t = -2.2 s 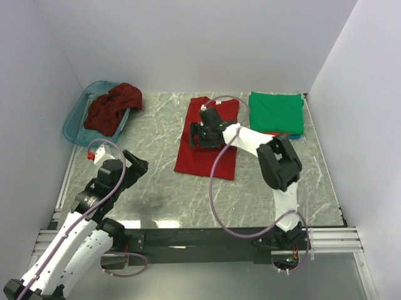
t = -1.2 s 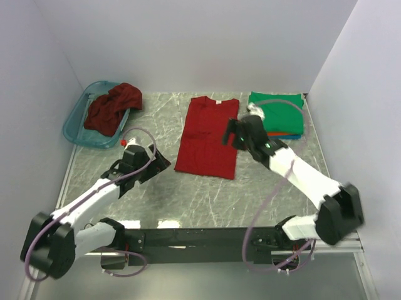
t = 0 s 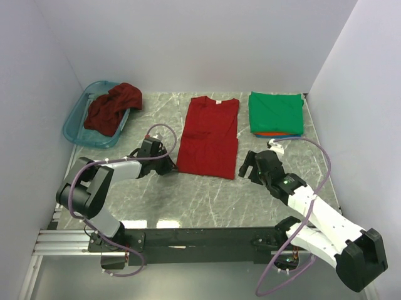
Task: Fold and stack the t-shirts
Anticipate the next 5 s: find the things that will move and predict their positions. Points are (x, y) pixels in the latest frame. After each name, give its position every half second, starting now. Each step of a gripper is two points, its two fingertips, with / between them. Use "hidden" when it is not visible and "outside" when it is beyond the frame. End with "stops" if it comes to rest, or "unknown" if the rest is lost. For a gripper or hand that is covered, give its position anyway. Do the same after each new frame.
red t-shirt: (208, 138) (208, 138) (207, 139) (205, 145) (197, 164) (190, 172) (187, 173) (187, 173) (187, 173) (186, 174) (184, 178)
robot's left gripper: (178, 169)/(178, 169) (177, 170)/(177, 170) (176, 171)/(176, 171) (171, 172)/(171, 172) (157, 176)/(157, 176) (149, 176)/(149, 176) (145, 179)/(145, 179) (146, 180)/(146, 180) (146, 181)/(146, 181) (142, 180)/(143, 180) (135, 166)/(136, 166)
robot's right gripper: (241, 169)/(259, 176) (228, 178)/(244, 179) (227, 176)/(233, 177) (225, 182)/(226, 182) (219, 209)/(220, 208) (213, 217)/(216, 215) (176, 230)/(183, 218) (174, 232)/(180, 220) (177, 231)/(181, 224) (177, 228)/(178, 227) (176, 217)/(176, 216)

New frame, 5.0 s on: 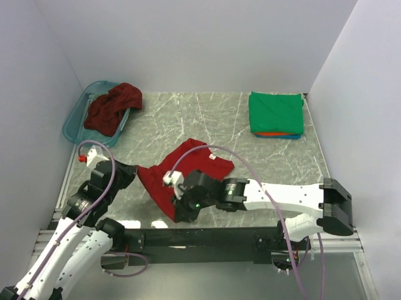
red t-shirt: (184, 178) (184, 173) (187, 164) (190, 161) (190, 161) (190, 161) (190, 161) (190, 160) (193, 157) (199, 157) (201, 157)
robot's left gripper: (135, 167)/(135, 167) (148, 147)/(149, 147) (163, 129)/(163, 128) (180, 122)/(181, 122) (185, 123)/(186, 123) (184, 123)/(185, 123) (184, 123)/(185, 123) (184, 123)/(184, 122) (187, 115)/(187, 114) (206, 124)/(206, 124) (206, 129)/(222, 126)
robot's right gripper: (174, 219)/(175, 218) (191, 192)/(193, 191) (209, 172)/(210, 171) (217, 168)/(219, 167) (208, 166)/(214, 164) (207, 167)/(214, 165) (210, 165)/(211, 165) (209, 157)/(209, 157) (216, 160)/(216, 160) (226, 169)/(226, 169) (225, 173)/(237, 176)

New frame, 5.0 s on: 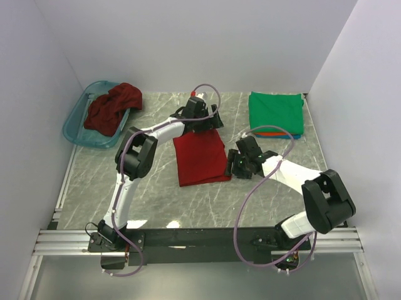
red t-shirt: (201, 157) (201, 157) (201, 157) (203, 159) (209, 166) (210, 167) (210, 167) (210, 166) (213, 158) (232, 128) (254, 108)
robot's left gripper: (206, 129)/(222, 126) (202, 110)/(219, 108) (185, 138)/(201, 132) (182, 149)/(197, 143) (186, 169)/(202, 163) (161, 145)/(179, 137) (146, 155)/(164, 146) (148, 159)/(165, 150) (146, 160)/(164, 151) (132, 165)/(150, 153) (119, 169)/(137, 154)
robot's right gripper: (225, 173)/(237, 176) (212, 165)/(228, 168) (196, 173)/(212, 175) (204, 165)/(220, 167) (222, 153)/(241, 152) (240, 152)/(260, 157) (229, 165)/(247, 170) (228, 162)/(238, 166) (232, 149)/(232, 149) (242, 111)/(242, 111) (263, 90)/(263, 90)

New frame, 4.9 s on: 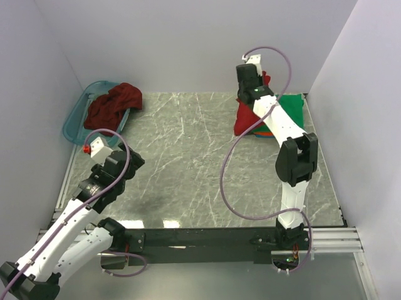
red t-shirt: (253, 108) (259, 107) (264, 102) (269, 100) (274, 103) (277, 107) (279, 110) stops
robot's left gripper: (120, 169)/(138, 155) (117, 169)/(135, 154) (115, 169)/(133, 154) (116, 170)/(134, 155) (116, 167)/(135, 152) (117, 165)/(136, 150) (114, 163)/(133, 148) (112, 162)/(131, 146) (118, 162)/(135, 148) (122, 172)/(139, 158) (121, 178)/(137, 163)
robot's right gripper: (261, 92)/(261, 92) (262, 84)/(263, 84) (268, 81)/(268, 81) (286, 85)/(286, 85) (296, 92)/(296, 92) (299, 98)/(299, 98) (293, 97)/(309, 104) (294, 84)/(313, 93) (285, 127)/(303, 138) (270, 164)/(286, 174) (272, 161)/(288, 170)

